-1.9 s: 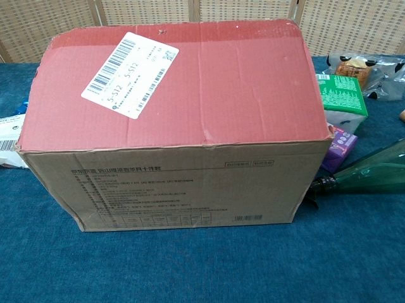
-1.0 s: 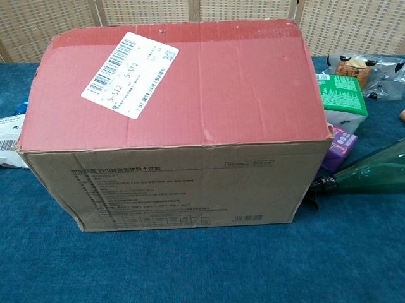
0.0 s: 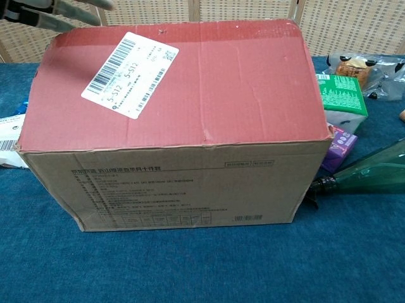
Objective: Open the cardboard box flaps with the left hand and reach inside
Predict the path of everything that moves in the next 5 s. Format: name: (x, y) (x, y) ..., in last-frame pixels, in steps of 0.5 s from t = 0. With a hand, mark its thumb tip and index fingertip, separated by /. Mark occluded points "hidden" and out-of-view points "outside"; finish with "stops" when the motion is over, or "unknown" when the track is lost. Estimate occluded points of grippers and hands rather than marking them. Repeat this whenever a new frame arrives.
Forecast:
cardboard box with red flaps: (177, 125) (177, 125) (175, 120) (178, 115) (180, 114) (180, 155) (178, 167) (177, 167) (177, 167) (177, 167) (177, 162)
five-fingered robot hand: (57, 0)/(111, 5) (63, 0)/(122, 11) outside outside outside (13, 101)/(147, 28) (8, 101)/(133, 41) (56, 113)/(142, 51) (86, 103)/(150, 43) (96, 84)/(149, 26) (89, 36)/(137, 5)

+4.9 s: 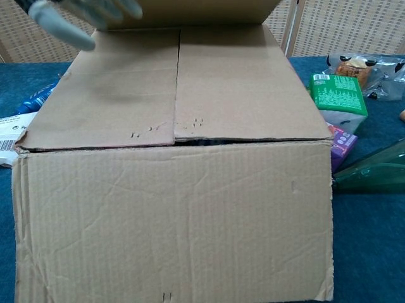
cardboard box with red flaps: (177, 162) (177, 162) (177, 162) (177, 162) (177, 164) (177, 164) (177, 164) (188, 162) (191, 162) (196, 158) (199, 157)
small purple carton: (334, 146) (334, 146) (334, 146) (334, 146) (334, 146) (334, 146) (334, 146) (340, 144) stops
five-fingered robot hand: (92, 45)/(139, 6) (79, 0)/(130, 0) (92, 13)/(137, 0) (105, 26)/(145, 0) (120, 38)/(158, 0) (140, 83)/(178, 11) (172, 81)/(209, 4) (200, 56)/(233, 1) (234, 16)/(265, 0) (294, 4)/(318, 0) (316, 20)/(342, 0)

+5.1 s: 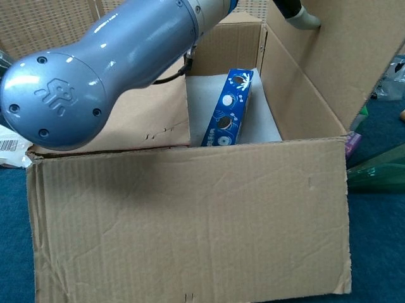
five-fingered robot hand: (318, 24)/(345, 0) (344, 15)/(367, 0) (333, 34)/(356, 0) (267, 54)/(304, 0) (201, 74)/(254, 3) (193, 75)/(244, 4) (206, 85)/(241, 34) (213, 98)/(228, 69) (225, 99)/(217, 73) (242, 97)/(216, 73) (238, 105)/(209, 78)

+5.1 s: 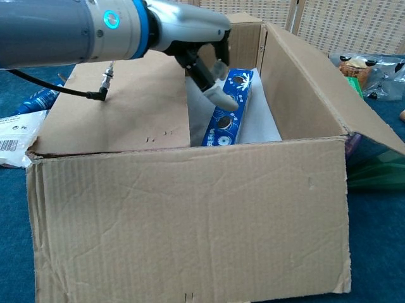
five-fingered robot hand: (236, 107)/(208, 79) (219, 101)/(190, 74) (189, 71)/(157, 44) (206, 80)/(188, 62) (216, 102)/(207, 81) (221, 101)/(203, 81) (224, 103)/(192, 78) (235, 94)/(187, 79) (237, 90)/(189, 76) (222, 99)/(184, 77) (240, 74)/(194, 60)

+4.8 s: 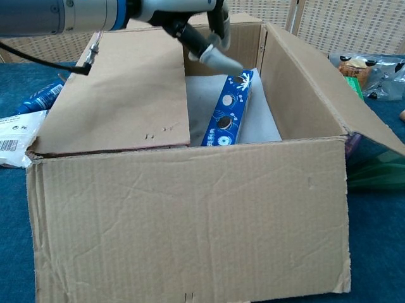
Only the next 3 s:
cardboard box with red flaps: (197, 162) (197, 162) (197, 162) (196, 162) (194, 161) (192, 159) (189, 158)
five-fingered robot hand: (240, 69)/(192, 57) (238, 83)/(199, 66) (232, 99)/(194, 78) (218, 82)/(177, 63) outside outside outside

